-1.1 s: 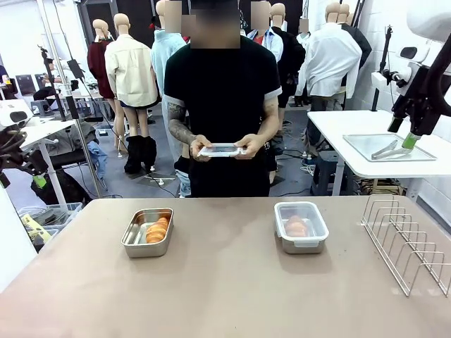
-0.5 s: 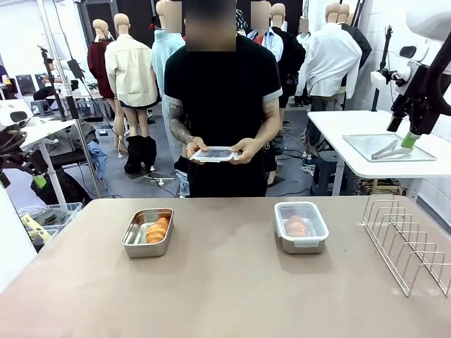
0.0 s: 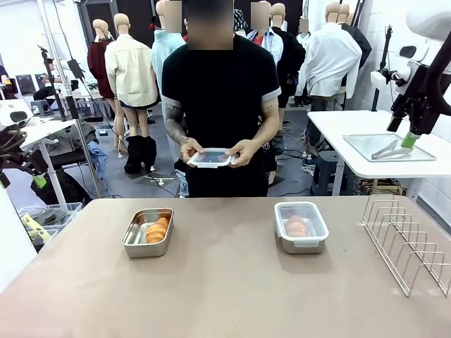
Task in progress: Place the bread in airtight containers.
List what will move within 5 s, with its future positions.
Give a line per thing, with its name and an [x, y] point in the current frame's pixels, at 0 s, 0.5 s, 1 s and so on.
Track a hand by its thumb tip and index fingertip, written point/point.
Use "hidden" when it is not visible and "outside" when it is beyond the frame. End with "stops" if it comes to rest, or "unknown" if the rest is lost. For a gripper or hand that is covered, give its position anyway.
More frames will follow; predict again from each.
clear plastic lid: [212, 157] [182, 179] [152, 214] [146, 224] stops
hand on the left: [203, 151]/[190, 162] [172, 172]/[155, 179] [142, 206]/[123, 212] [137, 216]/[117, 223] [137, 217]/[120, 224] [137, 217]/[123, 225] [142, 215]/[132, 221] [149, 211]/[141, 215] [152, 207]/[148, 212] [168, 195]/[173, 201] [180, 197]/[176, 204]
hand on the right: [226, 154]/[232, 165] [196, 176]/[204, 185] [167, 210]/[183, 215] [162, 220]/[179, 227] [163, 221]/[177, 231] [164, 222]/[174, 234] [156, 227]/[159, 243] [142, 233]/[141, 253] [160, 224]/[162, 241] [244, 185]/[248, 194] [266, 196]/[273, 204]

